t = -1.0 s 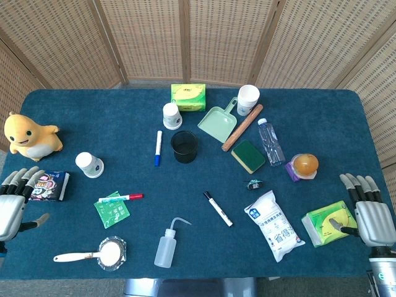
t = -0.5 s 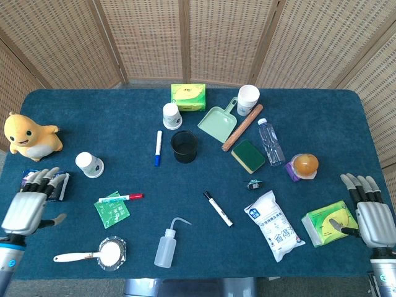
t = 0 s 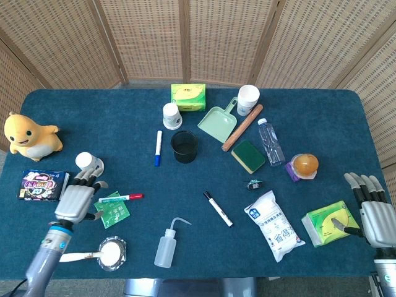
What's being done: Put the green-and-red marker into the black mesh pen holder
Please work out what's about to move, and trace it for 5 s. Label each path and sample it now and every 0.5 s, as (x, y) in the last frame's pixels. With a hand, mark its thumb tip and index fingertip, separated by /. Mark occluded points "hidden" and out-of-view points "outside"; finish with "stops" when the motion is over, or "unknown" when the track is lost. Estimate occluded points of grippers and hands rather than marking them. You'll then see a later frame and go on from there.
green-and-red marker: (121, 198) (121, 198) (121, 198) (120, 198) (124, 195) (134, 181) (147, 154) (169, 140) (184, 137) (192, 138) (189, 140)
left robot hand: (103, 212)/(106, 186) (122, 209)/(127, 187) (127, 204)/(130, 188) (126, 202)/(128, 192) (131, 198)/(132, 190) (140, 185)/(141, 177) (151, 158)/(151, 150) (174, 143)/(172, 135) (188, 139)/(187, 131) (191, 139)/(191, 116) (148, 146)/(148, 120)
right robot hand: (332, 220)/(345, 174) (335, 219)/(350, 173) (337, 218)/(353, 173) (336, 218)/(352, 173) (336, 218)/(352, 173) (336, 218)/(351, 173) (335, 218)/(350, 173) (341, 215)/(358, 170) (347, 213)/(365, 169) (349, 212)/(369, 167) (346, 213)/(364, 169)

